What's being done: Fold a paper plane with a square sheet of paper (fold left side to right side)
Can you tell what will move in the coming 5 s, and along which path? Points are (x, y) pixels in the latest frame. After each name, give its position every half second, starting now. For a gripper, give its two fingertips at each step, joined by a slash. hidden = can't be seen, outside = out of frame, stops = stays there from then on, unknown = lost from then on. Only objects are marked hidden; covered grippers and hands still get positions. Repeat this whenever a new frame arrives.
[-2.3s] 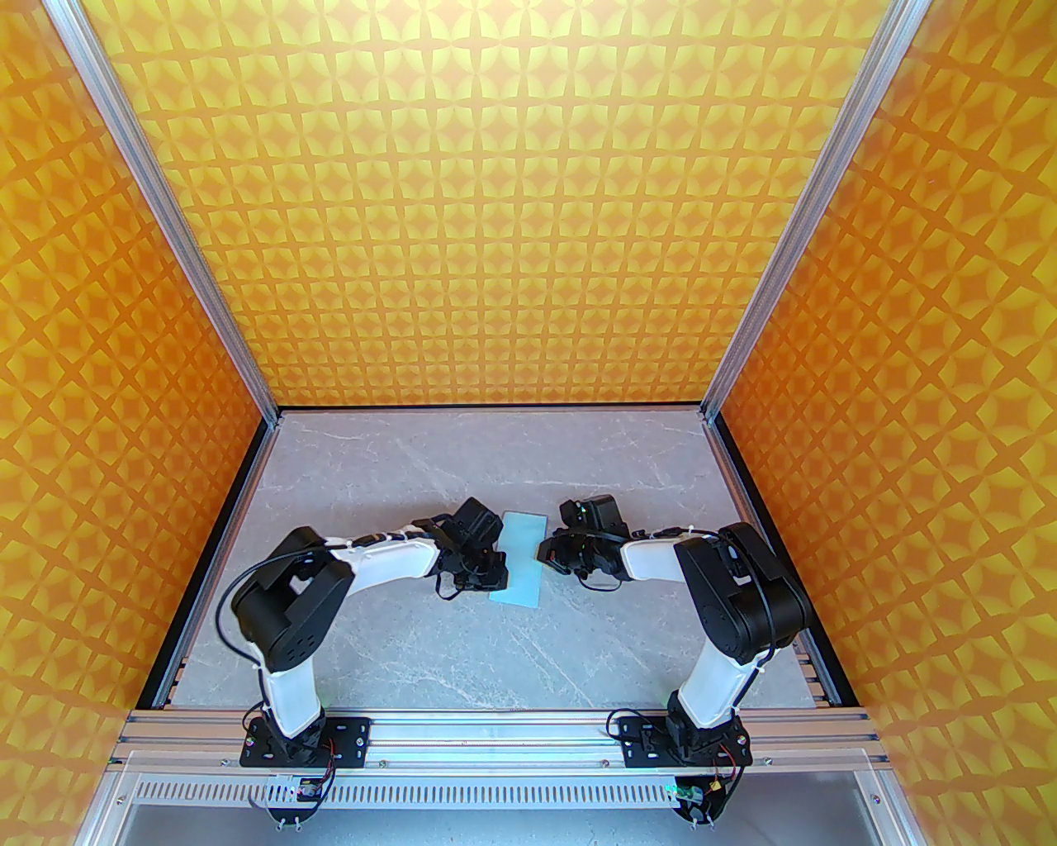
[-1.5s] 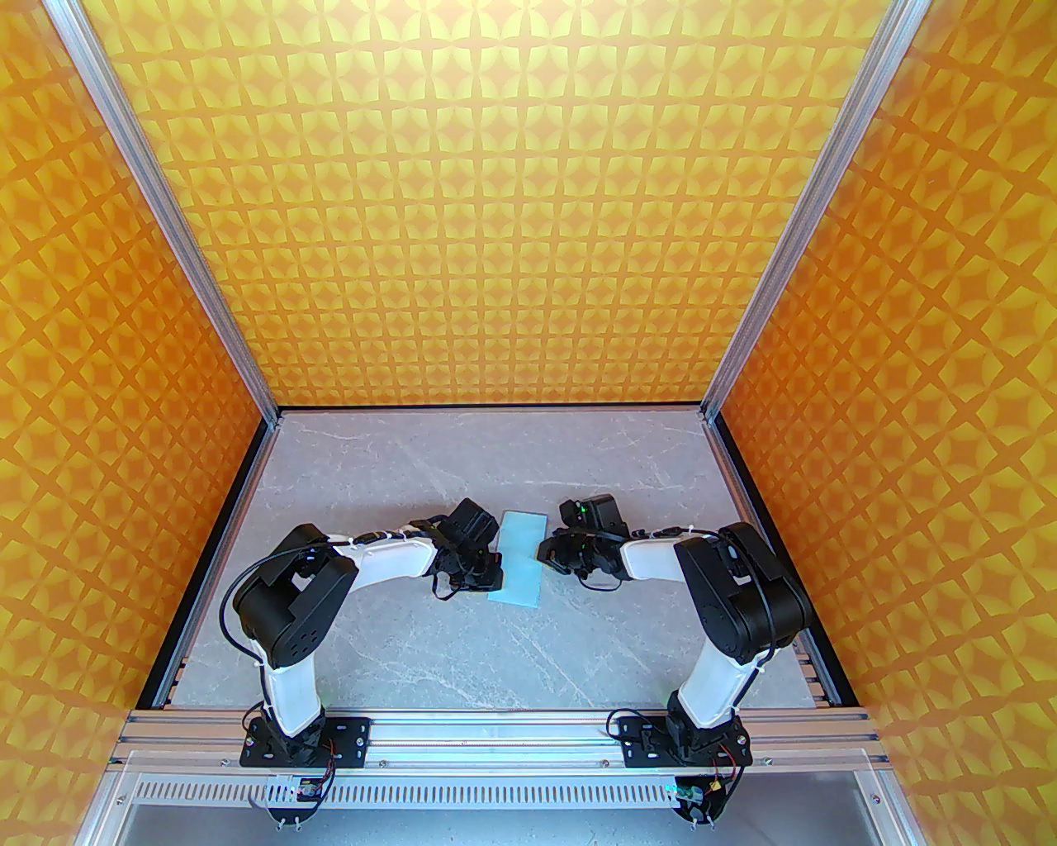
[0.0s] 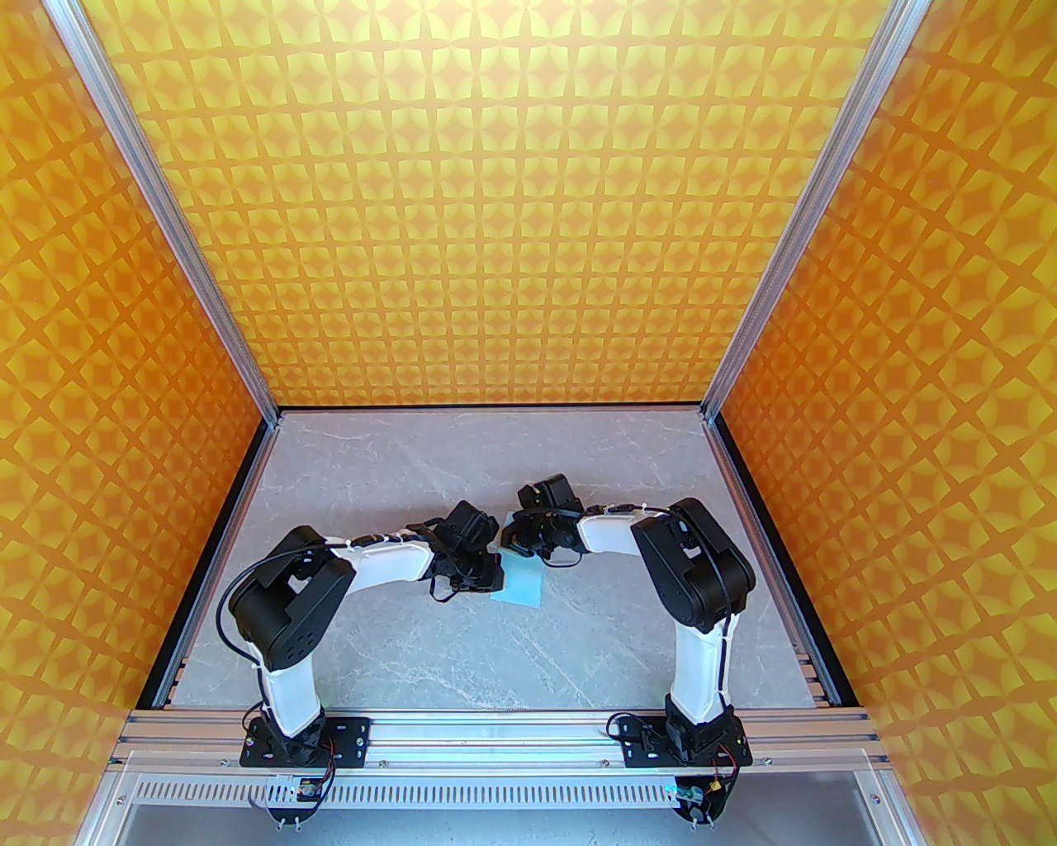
left gripper: (500, 583)/(500, 578) (502, 563)/(502, 558) (499, 566)/(499, 561) (500, 575)/(500, 570) (502, 577)/(502, 572) (502, 577)/(502, 572) (502, 577)/(502, 572) (504, 579)/(504, 574) (504, 569)/(504, 564) (504, 545)/(504, 540) (504, 550)/(504, 545)
right gripper: (504, 540)/(504, 545) (504, 540)/(504, 545) (504, 540)/(504, 545) (504, 538)/(504, 543) (503, 530)/(504, 535) (502, 517)/(503, 522) (504, 505)/(505, 510) (517, 520)/(519, 525) (524, 572)/(524, 577) (520, 571)/(520, 576) (507, 565)/(507, 570)

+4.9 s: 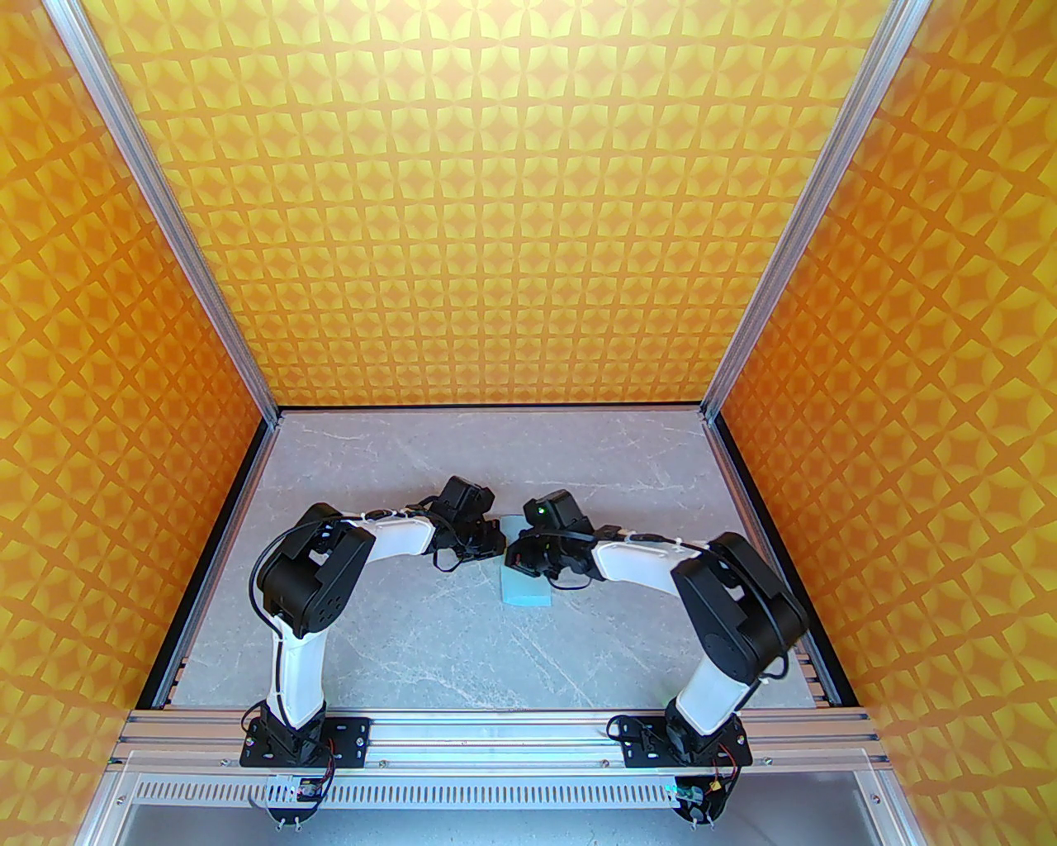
left gripper: (504, 550)/(504, 545) (504, 551)/(504, 546) (505, 552)/(505, 547) (505, 552)/(505, 547) (515, 553)/(515, 548) (514, 566)/(514, 561) (512, 575)/(512, 570) stops
right gripper: (507, 560)/(507, 565) (506, 584)/(506, 589) (506, 608)/(506, 613) (518, 601)/(518, 606) (546, 579)/(546, 584) (548, 579)/(548, 584) (545, 582)/(545, 587) (542, 581)/(542, 586) (536, 575)/(536, 580) (530, 568)/(530, 573) (525, 561)/(525, 566)

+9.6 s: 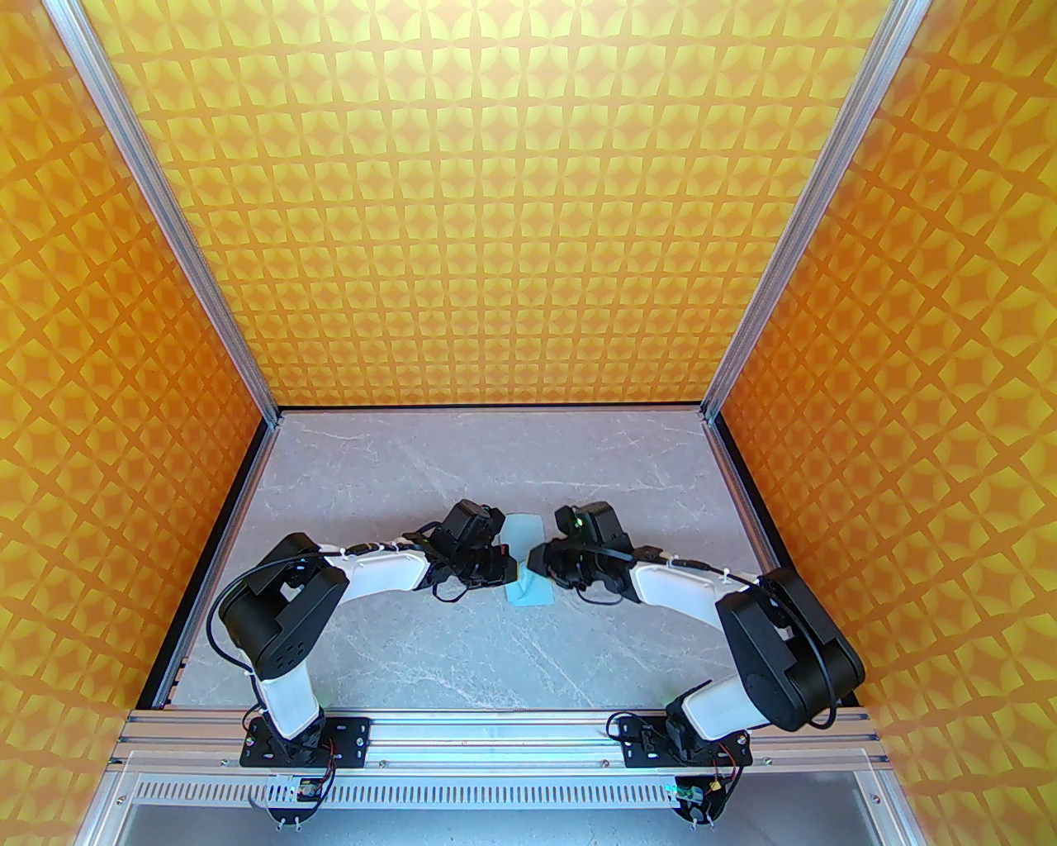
right gripper: (528, 563)/(528, 568) (531, 577)/(531, 582) (533, 588)/(533, 593) (533, 588)/(533, 593) (533, 587)/(533, 592) (533, 586)/(533, 591) (533, 585)/(533, 590) (531, 584)/(531, 589) (524, 582)/(524, 587) (518, 582)/(518, 587) (512, 583)/(512, 588)

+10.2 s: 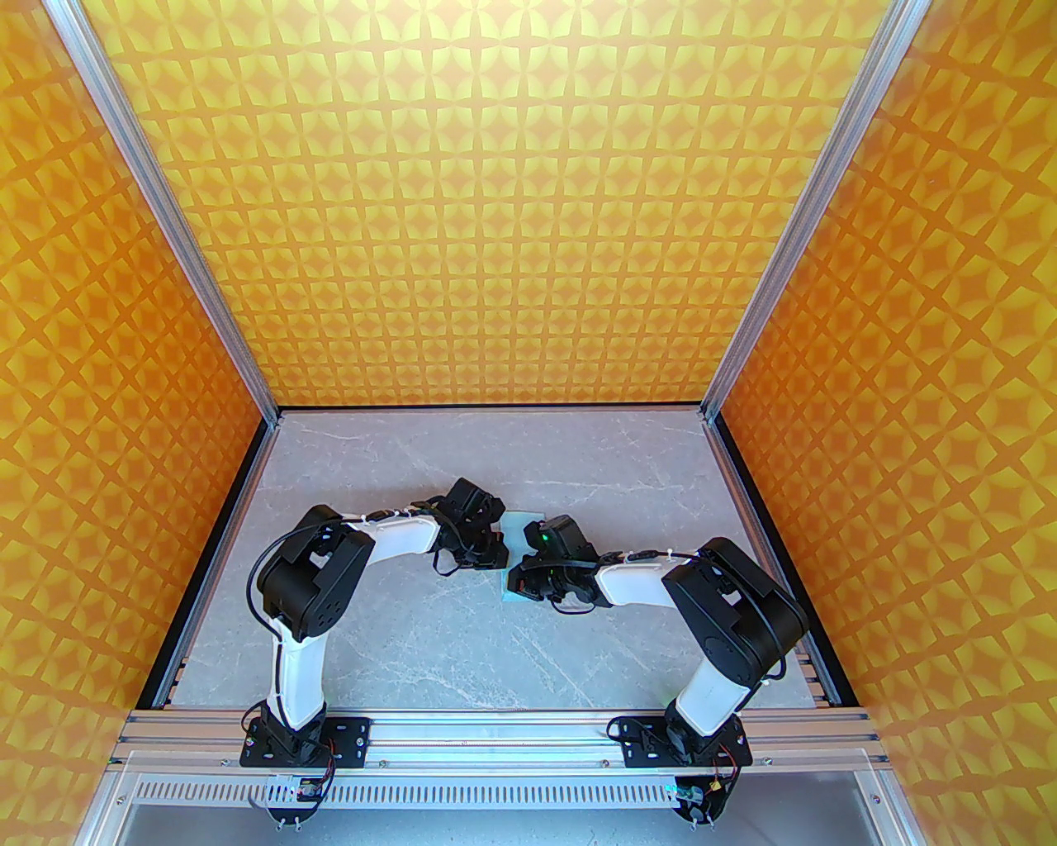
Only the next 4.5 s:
right gripper: (509, 585)/(509, 590) (509, 585)/(509, 590) (509, 585)/(509, 590) (508, 585)/(508, 590) (507, 587)/(507, 591) (507, 588)/(507, 593) (503, 588)/(503, 593) (513, 576)/(513, 581) (521, 565)/(521, 570) (526, 563)/(526, 568)

